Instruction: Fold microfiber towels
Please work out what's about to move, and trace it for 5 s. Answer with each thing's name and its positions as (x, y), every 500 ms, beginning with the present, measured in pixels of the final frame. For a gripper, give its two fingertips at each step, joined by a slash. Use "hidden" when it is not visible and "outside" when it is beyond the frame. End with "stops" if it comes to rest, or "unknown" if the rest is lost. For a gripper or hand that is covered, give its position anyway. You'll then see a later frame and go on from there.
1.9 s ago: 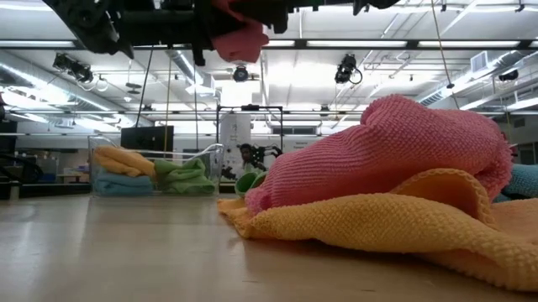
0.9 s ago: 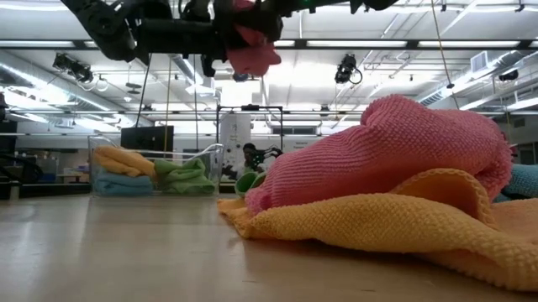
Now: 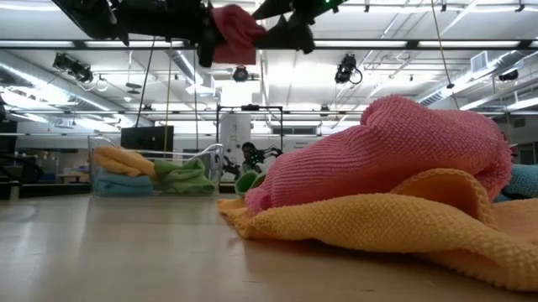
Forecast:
folded pink towel: (236, 35) (237, 39) (235, 23) (234, 25) (239, 13) (250, 4) (256, 6) (259, 3) (261, 7) (260, 16) (259, 28)
robot's left gripper: (244, 27)/(245, 29) (244, 27)/(244, 31) (236, 18)/(237, 19) (237, 25)/(238, 23) (242, 10)/(242, 8) outside outside outside outside (266, 17)/(267, 15) (267, 25)/(268, 24)
robot's right gripper: (255, 44)/(254, 18) (264, 26)/(261, 8) (261, 28)/(258, 8) (253, 3)/outside outside outside outside outside outside outside outside

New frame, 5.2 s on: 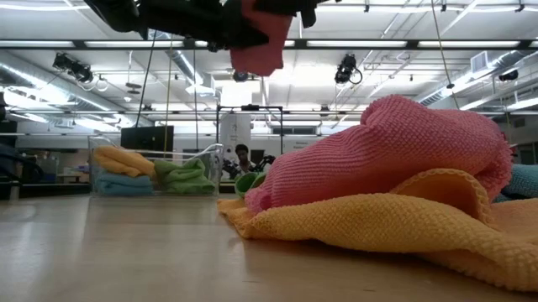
folded pink towel: (259, 33) (257, 61) (259, 73) (266, 82) (267, 83) (261, 77) (231, 73) (198, 86) (188, 103) (192, 120) (202, 138)
clear plastic bin of folded towels: (156, 169) (156, 169) (156, 169) (157, 169) (162, 168) (167, 167) stops
robot's left gripper: (265, 38)/(267, 37) (250, 92)/(252, 90) (217, 109)/(221, 109) (205, 147)/(210, 148) (223, 162)/(224, 161) (235, 141)/(236, 140) (193, 105)/(193, 105) (179, 99)/(179, 99) (155, 99)/(155, 99) stops
robot's right gripper: (255, 5)/(256, 4) (251, 28)/(251, 28) (248, 46)/(248, 46) (256, 54)/(256, 54) (258, 58)/(258, 57) (252, 46)/(252, 46) (224, 33)/(224, 33) (188, 55)/(188, 55) (180, 74)/(180, 74) (184, 86)/(184, 86) (196, 113)/(196, 113)

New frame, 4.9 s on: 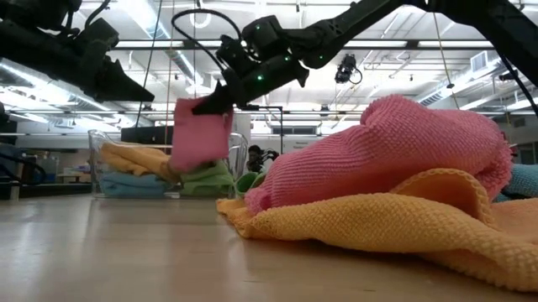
folded pink towel: (201, 134) (205, 151) (206, 151) (204, 154) stops
robot's left gripper: (154, 99)/(154, 98) (154, 98)/(154, 98) (154, 99)/(154, 98) (154, 99)/(154, 98) (154, 99)/(154, 98) (153, 98)/(154, 98) (154, 103)/(154, 103) (153, 104)/(154, 104) (154, 88)/(153, 87) stops
robot's right gripper: (195, 108)/(195, 108) (203, 132)/(203, 132) (203, 134)/(205, 131) (199, 122)/(206, 116) (201, 104)/(206, 108) (201, 141)/(206, 142) (200, 160)/(205, 161) (203, 109)/(206, 114) (205, 96)/(201, 106) (248, 154)/(233, 159) (252, 185)/(245, 184)

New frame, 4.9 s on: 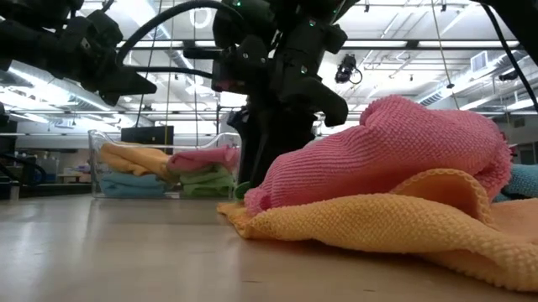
loose green towel: (290, 189) (292, 183) (313, 116) (263, 99) (277, 112) (291, 125) (306, 131) (324, 107) (330, 83) (324, 69) (316, 69)
robot's left gripper: (156, 90)/(156, 89) (159, 83)/(159, 82) (167, 35)/(166, 34) (179, 26)/(178, 26) (222, 44)/(222, 44) (270, 80)/(270, 80) (294, 101)/(298, 102) (295, 88)/(302, 93) (289, 81)/(300, 92) (284, 74)/(297, 85) (283, 43)/(295, 52)
robot's right gripper: (254, 185)/(243, 183) (251, 173)/(251, 173) (254, 48)/(254, 49) outside (292, 49)/(292, 49) (321, 78)/(321, 78) (314, 34)/(314, 34) outside outside outside outside

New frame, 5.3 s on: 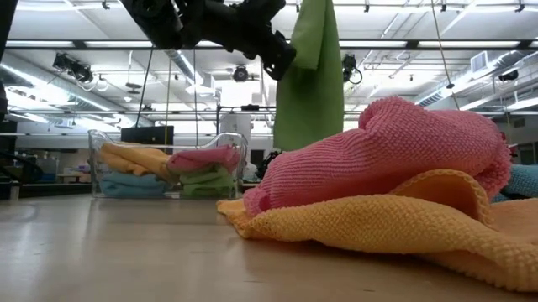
loose green towel: (309, 79) (298, 92) (294, 102) (288, 73) (306, 87) (307, 113) (304, 136) (300, 156) (298, 175) (298, 183) (298, 183)
robot's left gripper: (289, 49)/(292, 52) (283, 43)/(284, 44) (280, 48)/(281, 48) outside (281, 19)/(281, 19) (288, 24)/(288, 24) (288, 88)/(288, 88) (288, 120)/(286, 119) (253, 156)/(248, 156) (230, 148)/(213, 156) (231, 137)/(205, 147)
robot's right gripper: outside outside (348, 0)/(348, 1) outside outside (365, 19)/(365, 19) (388, 97)/(388, 97) (410, 104)/(407, 107) (376, 105)/(368, 113) (351, 112)/(347, 121) (344, 109)/(343, 116)

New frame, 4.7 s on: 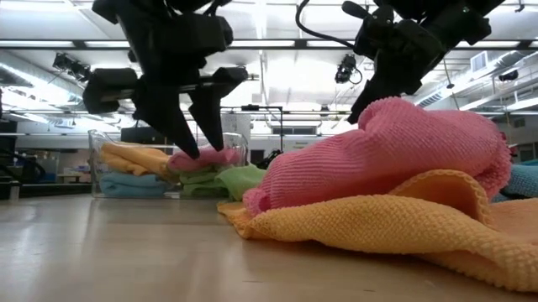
loose green towel: (298, 183) (298, 183) (298, 183) (293, 176) (289, 177) (289, 180) (288, 180) (288, 180) (288, 181) (286, 177) (279, 154)
robot's left gripper: (221, 149)/(200, 156) (236, 149)/(207, 162) (251, 168)/(227, 185) (251, 171)/(250, 172) (247, 151)/(246, 152) (235, 177)/(234, 179) (235, 151)/(217, 167) (243, 150)/(217, 167) (248, 187)/(225, 202) (248, 177)/(247, 178) (268, 99)/(268, 99)
robot's right gripper: (351, 113)/(348, 122) (345, 107)/(343, 114) (343, 103)/(342, 111) (342, 102)/(342, 112) (349, 135)/(345, 141) (329, 150)/(328, 149) (328, 151)/(328, 151) (327, 150)/(327, 150) (326, 149)/(327, 149) (327, 149)/(327, 149) (335, 124)/(327, 125)

